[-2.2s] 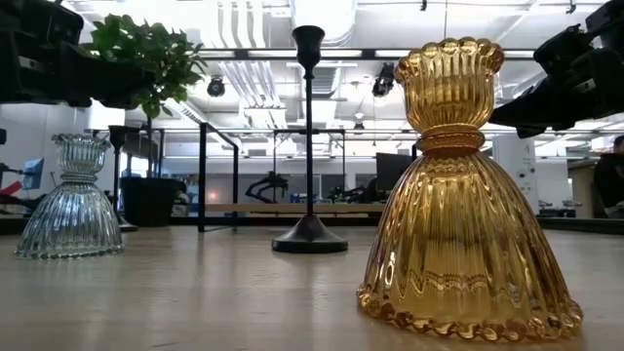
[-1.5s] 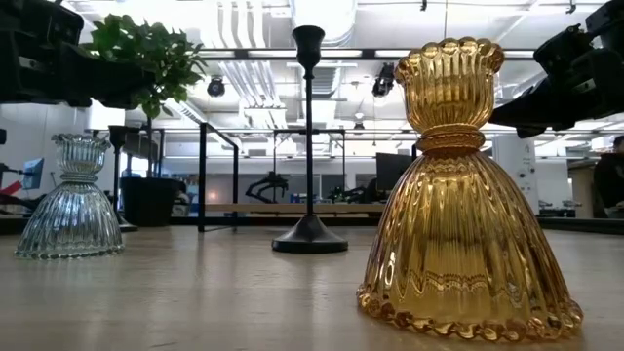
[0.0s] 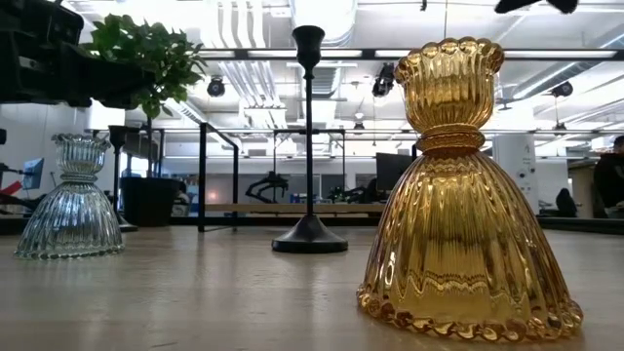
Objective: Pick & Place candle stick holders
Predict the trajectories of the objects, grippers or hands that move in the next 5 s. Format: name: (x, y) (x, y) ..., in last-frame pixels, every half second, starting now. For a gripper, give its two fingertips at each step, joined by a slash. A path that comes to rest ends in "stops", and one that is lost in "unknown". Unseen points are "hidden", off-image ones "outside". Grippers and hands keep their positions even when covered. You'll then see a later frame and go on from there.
robot's right gripper: (496, 17)/(496, 17) outside outside outside outside outside outside outside outside outside outside

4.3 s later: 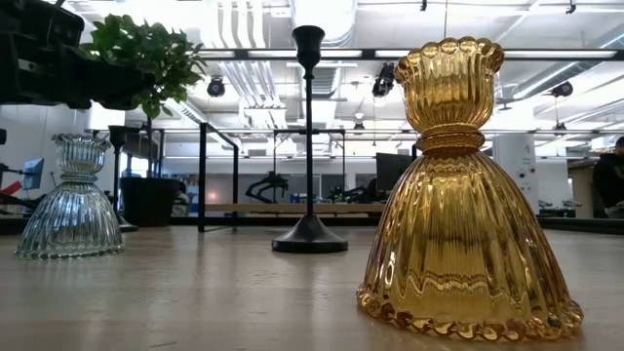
short black metal candlestick holder: hidden hidden hidden hidden hidden (410, 12) (365, 63) (342, 94) (357, 116) (368, 132) (343, 125)
robot's right gripper: outside outside outside outside outside outside (357, 52)/(357, 52) (337, 84)/(337, 85) (354, 109)/(354, 109) (361, 124)/(361, 124) (343, 119)/(343, 119)

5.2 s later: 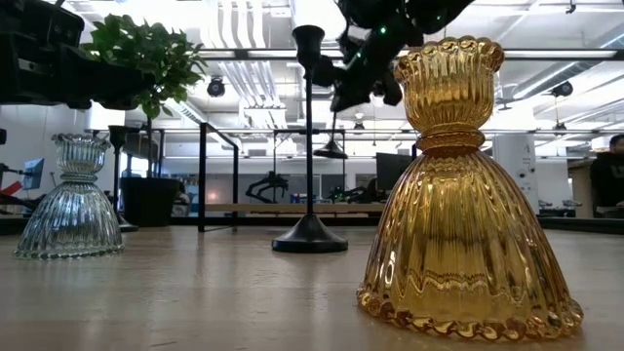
short black metal candlestick holder: (333, 122) (324, 97) (319, 80) (334, 115) (338, 142) (353, 159) (362, 158) (368, 154) (368, 156) stops
robot's right gripper: (332, 110)/(332, 110) (338, 62)/(338, 62) (315, 68)/(315, 68) (329, 103)/(329, 103) (339, 127)/(339, 127) (355, 147)/(355, 147) (361, 146)/(361, 146) (370, 143)/(370, 143) (372, 144)/(373, 144) (373, 146)/(373, 146) (366, 159)/(366, 159)

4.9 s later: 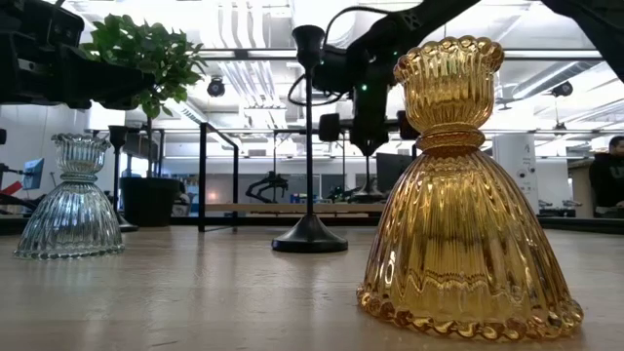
robot's right gripper: (366, 155)/(366, 155) (367, 161)/(367, 161) (365, 162)/(365, 162) (362, 166)/(366, 166) (361, 165)/(368, 165) (354, 165)/(372, 165) (352, 162)/(367, 162) (355, 157)/(371, 156) (343, 113)/(359, 116) (354, 19)/(364, 25) outside

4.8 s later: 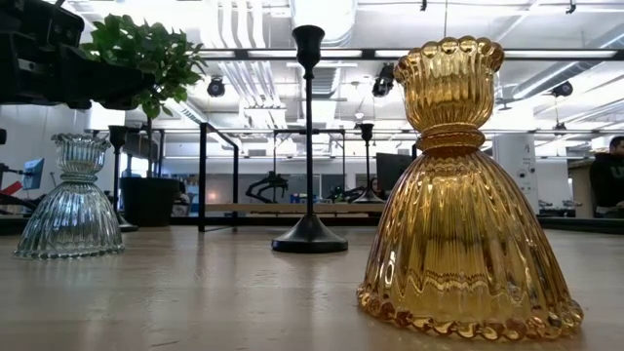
tall black metal candlestick holder: (309, 139) (309, 139) (309, 139) (309, 139) (309, 139) (309, 139) (309, 139) (311, 137) (310, 105) (319, 89) (324, 77)
robot's right gripper: outside outside (438, 55)/(447, 67) (376, 83)/(384, 93) (340, 88)/(350, 99) (298, 95)/(311, 103) (295, 103)/(301, 106) (297, 104)/(297, 104) (298, 75)/(298, 76) (312, 61)/(312, 61) (315, 64)/(315, 64)

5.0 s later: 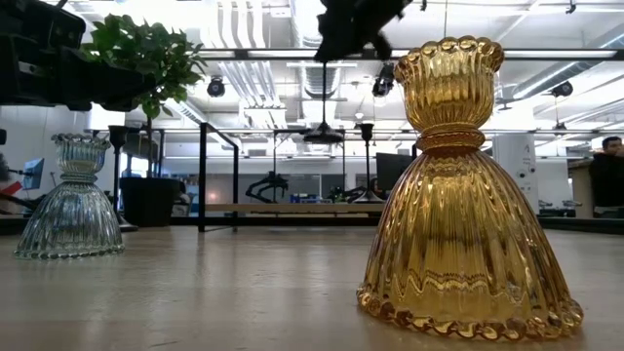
tall black metal candlestick holder: (324, 77) (318, 108) (320, 117) (322, 119) (317, 144) (319, 147) (321, 149) (324, 151) stops
robot's right gripper: (315, 64)/(315, 64) (309, 92)/(310, 93) (313, 102)/(313, 102) (314, 103)/(314, 103) (307, 126)/(308, 126) (309, 130)/(310, 130) (314, 133)/(315, 133) (318, 133)/(318, 134) (319, 133)/(320, 133) (320, 138)/(320, 138) (320, 140)/(320, 140)

